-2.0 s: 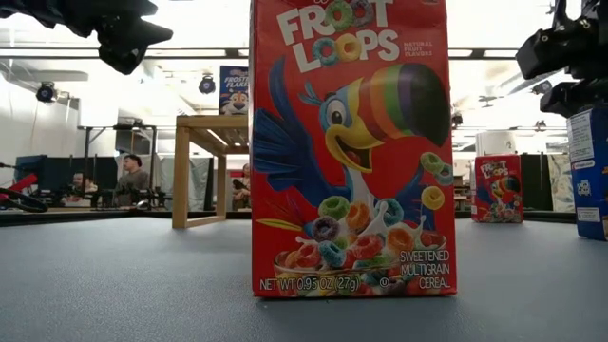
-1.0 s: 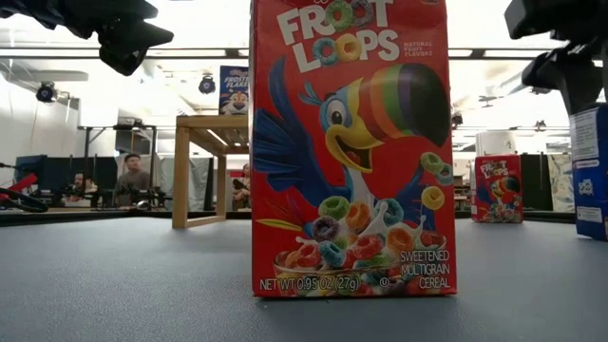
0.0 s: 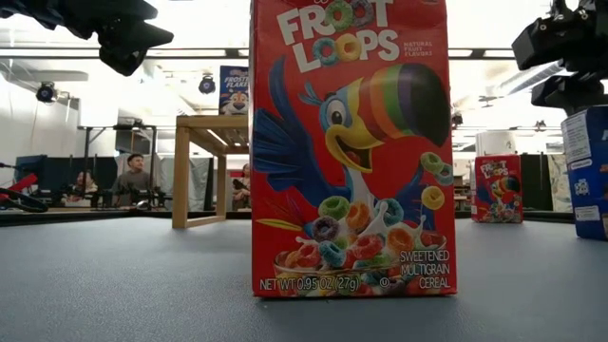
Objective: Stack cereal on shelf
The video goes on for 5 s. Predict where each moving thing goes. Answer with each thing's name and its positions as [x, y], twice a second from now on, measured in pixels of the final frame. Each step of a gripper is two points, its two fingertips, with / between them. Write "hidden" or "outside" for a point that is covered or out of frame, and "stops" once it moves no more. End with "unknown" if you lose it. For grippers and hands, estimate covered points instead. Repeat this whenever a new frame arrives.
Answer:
blue Frosted Flakes box: [601, 173] [598, 163] [511, 63] hidden hidden hidden hidden hidden hidden hidden [219, 33]
robot's left gripper: [169, 36]/[157, 18] [169, 36]/[157, 18] [172, 37]/[161, 22] [186, 20]/[178, 5] [213, 29]/[211, 10] [250, 29]/[256, 13] [269, 48]/[278, 35] [273, 60]/[278, 53] [271, 62]/[275, 58] [236, 45]/[238, 38] [215, 51]/[214, 44]
robot's right gripper: outside/[589, 146] outside/[589, 137] [507, 33]/[493, 46] outside/[379, 6] [311, 27]/[308, 33] [298, 19]/[296, 26] [298, 19]/[296, 26] [297, 18]/[296, 26] [298, 8]/[294, 21] outside outside

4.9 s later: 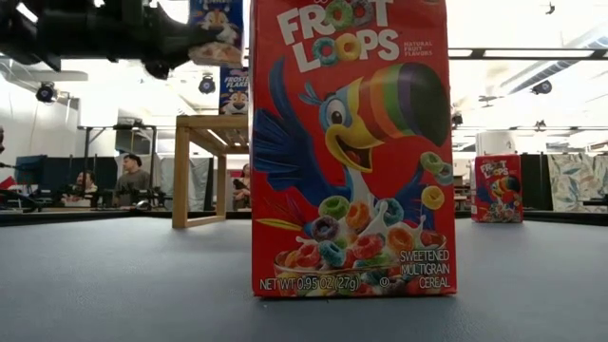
blue Frosted Flakes box: [217, 25] [228, 64] [230, 74] [229, 76] stops
robot's left gripper: [213, 44]/[212, 36] [226, 84]/[226, 78] [225, 97]/[225, 92] [221, 97]/[219, 91] [232, 103]/[232, 95] [230, 108]/[229, 97] [220, 105]/[219, 95] [204, 111]/[203, 102] [182, 96]/[181, 86] [174, 71]/[169, 58] [168, 57]/[160, 42]
robot's right gripper: outside outside outside outside outside outside outside outside outside [340, 0]/[341, 10] outside/[342, 6]

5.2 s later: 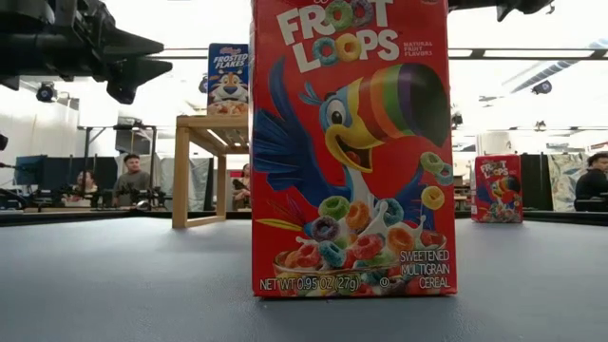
robot's left gripper: [170, 65]/[162, 51] [168, 57]/[156, 39] [164, 48]/[149, 29] [156, 19]/outside [172, 22]/[156, 4] [176, 30]/[161, 11] [177, 36]/[161, 17] [178, 41]/[163, 23] [181, 41]/[166, 21] [180, 37]/[164, 17] [180, 37]/[164, 17]
robot's right gripper: outside/[342, 7] [339, 2]/[343, 13] [336, 14]/[340, 26] [334, 19]/[330, 35] [336, 64]/[326, 85] [321, 114]/[313, 135] [315, 144]/[307, 163] [312, 146]/[307, 159] [312, 111]/[306, 126] [326, 17]/[320, 35] [341, 18]/[339, 32]

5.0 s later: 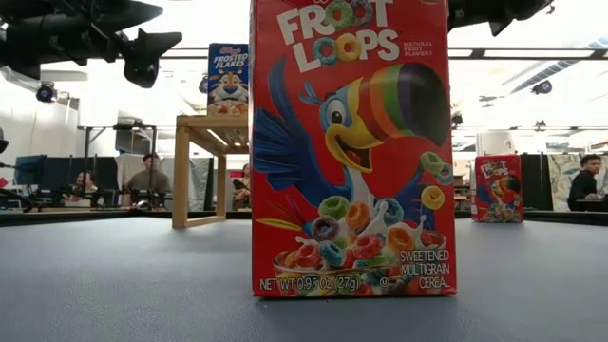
robot's right gripper: [341, 18]/[339, 32] [341, 31]/[340, 43] [351, 28]/[350, 39] [360, 49]/[362, 55] [376, 65]/[376, 72] [377, 71]/[376, 76] [373, 82]/[371, 88] [372, 84]/[371, 90] [371, 85]/[370, 93] [379, 77]/[377, 85] [396, 62]/[395, 71]

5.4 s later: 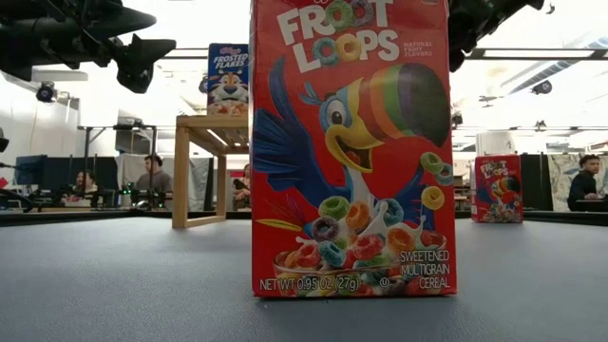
robot's left gripper: [173, 44]/[157, 25] [176, 49]/[161, 30] [178, 46]/[163, 25] [171, 14]/outside outside outside outside outside outside outside outside
robot's right gripper: [412, 56]/[409, 67] [415, 40]/[408, 56] [419, 23]/[408, 43] [439, 15]/[423, 38] [435, 25]/[418, 47] [433, 33]/[419, 52] [461, 86]/[461, 89] [470, 102]/[471, 102] [474, 114]/[478, 113] [472, 119]/[477, 117] [472, 119]/[477, 117]

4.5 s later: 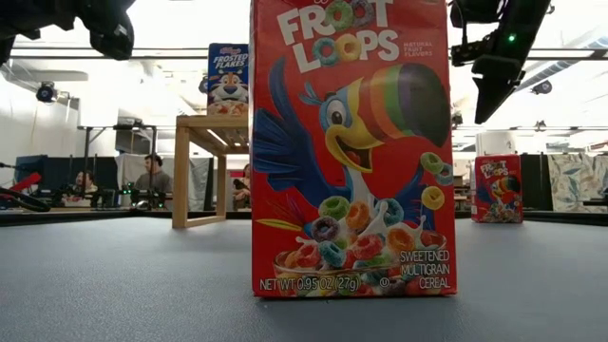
robot's left gripper: outside outside [165, 15]/outside stops
robot's right gripper: [472, 119]/[477, 117] [472, 119]/[477, 117] [477, 124]/[482, 121] [477, 134]/[482, 129] [481, 155]/[483, 150] [487, 165]/[490, 161] [488, 170]/[491, 166] [488, 169]/[491, 166] [488, 169]/[491, 166] [485, 160]/[490, 158] [486, 156]/[491, 155]

